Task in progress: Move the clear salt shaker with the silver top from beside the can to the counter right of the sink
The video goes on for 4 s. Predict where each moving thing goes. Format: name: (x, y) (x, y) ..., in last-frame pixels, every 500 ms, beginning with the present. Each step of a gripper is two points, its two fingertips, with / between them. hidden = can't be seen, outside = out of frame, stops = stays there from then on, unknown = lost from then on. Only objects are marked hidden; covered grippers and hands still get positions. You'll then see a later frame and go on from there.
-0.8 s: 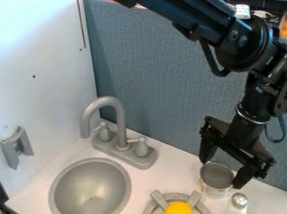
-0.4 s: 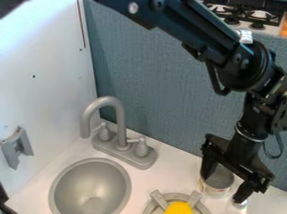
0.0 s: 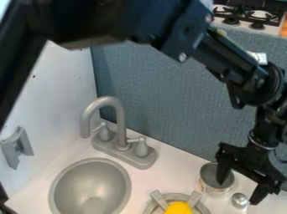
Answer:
clear salt shaker with silver top: (237, 209) (238, 209) (239, 210) (232, 191) (182, 174) (162, 172) (150, 170) stops
black robot gripper: (220, 183)/(253, 203) (225, 194)/(252, 209) (230, 205)/(251, 212) (221, 179)/(241, 191) (172, 162)/(189, 174) (152, 161)/(167, 171) (140, 160)/(156, 168) (139, 158)/(159, 168) (135, 162)/(159, 173)

